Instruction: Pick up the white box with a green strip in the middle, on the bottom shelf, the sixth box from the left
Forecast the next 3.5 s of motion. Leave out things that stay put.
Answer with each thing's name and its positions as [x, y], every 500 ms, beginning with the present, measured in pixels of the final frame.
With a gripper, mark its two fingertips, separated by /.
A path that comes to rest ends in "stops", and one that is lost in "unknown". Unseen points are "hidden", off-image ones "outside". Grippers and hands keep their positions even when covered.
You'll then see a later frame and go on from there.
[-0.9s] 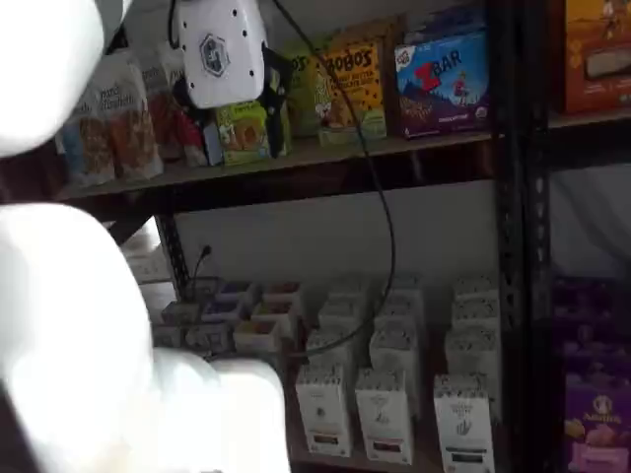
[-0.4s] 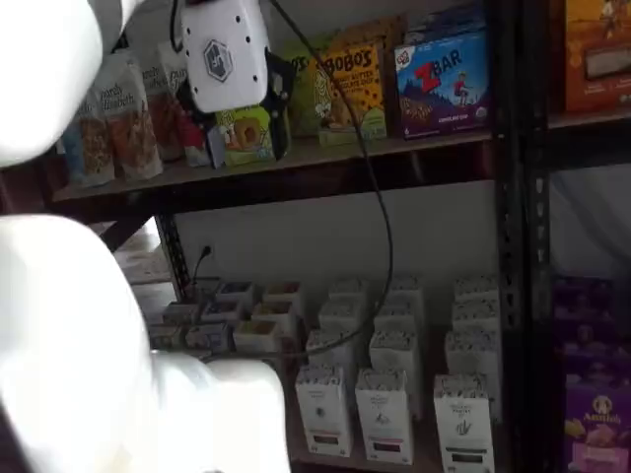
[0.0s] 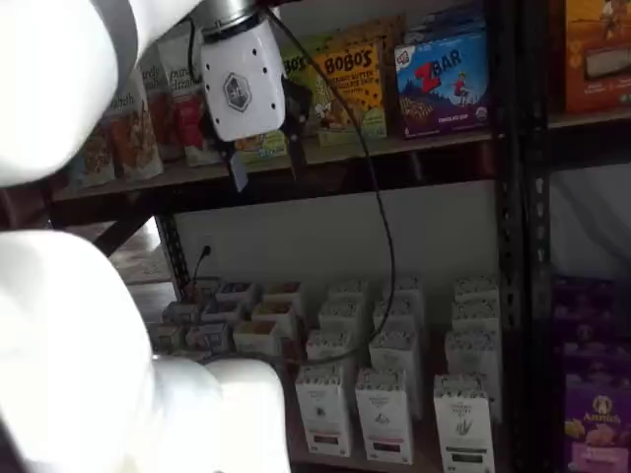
gripper: [242, 181]/[296, 170] [265, 230]/[316, 221] [289, 269]/[338, 264] [317, 320]/[364, 315] [340, 372]/[385, 370] [355, 392]/[399, 392] [365, 402]/[407, 402] [383, 398]/[423, 396]

